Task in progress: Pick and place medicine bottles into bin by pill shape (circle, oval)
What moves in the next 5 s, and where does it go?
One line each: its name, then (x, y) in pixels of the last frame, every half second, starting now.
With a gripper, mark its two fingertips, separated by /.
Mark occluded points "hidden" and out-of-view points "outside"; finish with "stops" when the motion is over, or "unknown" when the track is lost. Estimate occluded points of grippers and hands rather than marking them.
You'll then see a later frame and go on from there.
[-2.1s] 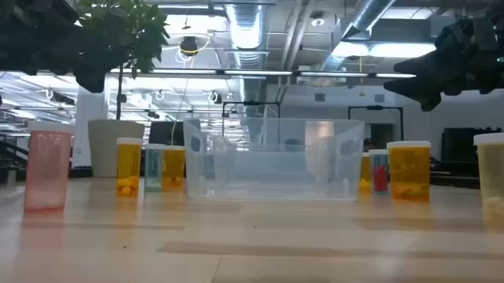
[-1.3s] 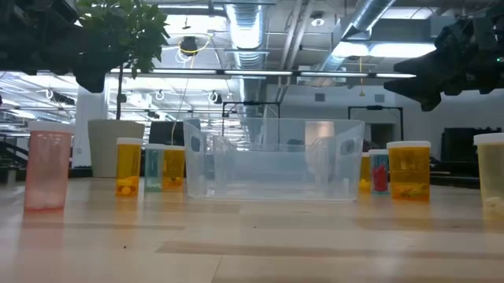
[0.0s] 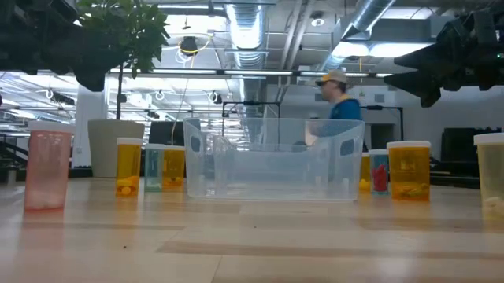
slim amber pill bottle: (363, 173) (363, 173) (363, 173) (363, 173) (363, 173) (363, 173) (363, 173) (363, 173) (363, 173) (356, 157) (335, 143)
robot's left gripper: (128, 57)/(115, 43) (129, 61)/(119, 45) (132, 64)/(125, 49) (134, 44)/(126, 19) (137, 43)/(127, 14) (137, 46)/(127, 18) (137, 48)/(127, 21) stops
robot's right gripper: (392, 64)/(384, 81) (392, 62)/(384, 80) (392, 60)/(384, 80) (386, 58)/(387, 73) (375, 106)/(379, 112) (363, 127)/(366, 131) (358, 148)/(361, 150) (358, 161)/(360, 161) (355, 159)/(356, 158) (350, 151)/(351, 151) (328, 101)/(330, 102)

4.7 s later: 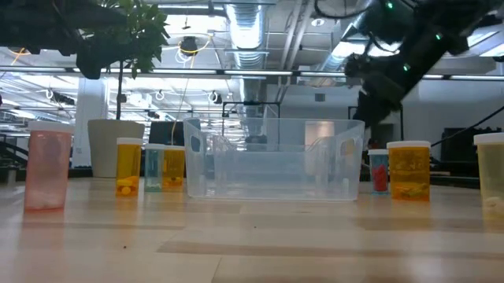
slim amber pill bottle: (352, 146) (323, 140) (295, 134) (262, 141) (246, 152) (244, 161) (243, 167) stops
robot's left gripper: (137, 50)/(127, 23) (136, 51)/(127, 24) (136, 55)/(127, 30) stops
robot's right gripper: (342, 133)/(343, 133) (313, 85)/(315, 86) (285, 111)/(287, 112) (247, 123)/(249, 122) (238, 140)/(241, 139) (235, 154)/(238, 152) (233, 155)/(237, 153) (232, 155)/(236, 153) (232, 151)/(238, 148) (271, 74)/(272, 79) (335, 50)/(333, 61)

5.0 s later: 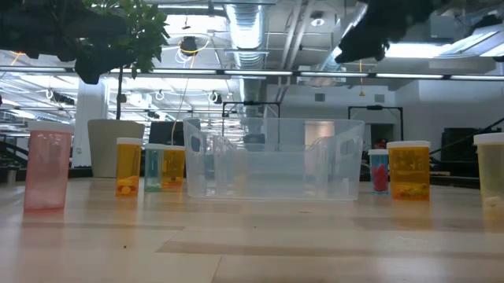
clear plastic bin: (273, 160) (273, 160) (273, 160) (273, 160) (273, 160) (273, 160) (273, 160) (275, 160) (284, 159) (294, 159) (294, 159)
robot's right gripper: (335, 50)/(333, 61) (259, 61)/(263, 68) (197, 83)/(203, 88) (159, 107)/(168, 111) (161, 132)/(170, 134) (162, 139)/(172, 140) (163, 139)/(173, 140) (162, 139)/(171, 140) (163, 151)/(172, 151) (165, 160)/(174, 159) (162, 145)/(169, 145)

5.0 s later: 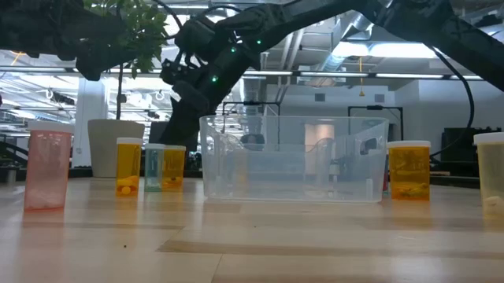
wide amber pill bottle: (173, 167) (173, 167) (173, 167) (183, 138) (235, 58) (283, 28) (261, 89) (242, 139) (234, 147) (230, 152) (230, 152)
robot's right gripper: (162, 145)/(169, 145) (163, 151)/(170, 150) (166, 152)/(171, 151) (169, 131)/(174, 132) (236, 21)/(235, 34) outside/(299, 10) (254, 87)/(255, 94) (234, 127)/(237, 129) (229, 139)/(233, 139) (224, 136)/(229, 137) (225, 136)/(229, 138)

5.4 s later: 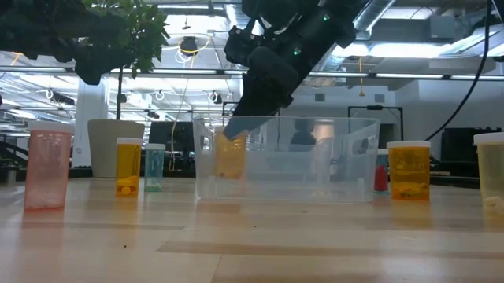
wide amber pill bottle: (230, 153) (229, 164) stops
robot's right gripper: (224, 140)/(228, 141) (224, 150)/(228, 150) (227, 154)/(231, 153) (229, 143)/(231, 144) (269, 57)/(264, 69) (372, 68)/(371, 77) (372, 130)/(370, 133) (369, 148)/(364, 149) (371, 148)/(366, 149) (367, 143)/(361, 146) (370, 152)/(365, 153)

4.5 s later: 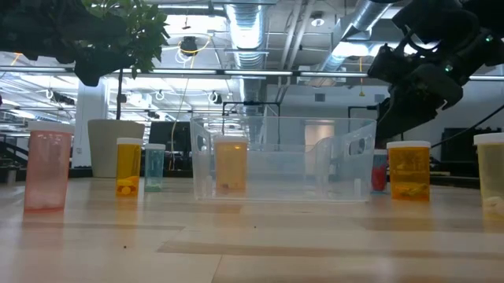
blue bottle with red pills: (379, 171) (379, 171) (379, 171) (379, 171) (375, 158) (345, 100) (303, 91) (279, 107) (278, 132) (274, 145) (272, 164)
robot's right gripper: (367, 143)/(361, 146) (370, 152)/(365, 153) (371, 162)/(365, 162) (369, 161)/(366, 161) (365, 146)/(363, 146) (338, 70)/(336, 74) (287, 81)/(285, 84) (265, 69)/(262, 75) (273, 118)/(271, 122) (269, 131)/(268, 134) (263, 153)/(263, 154)

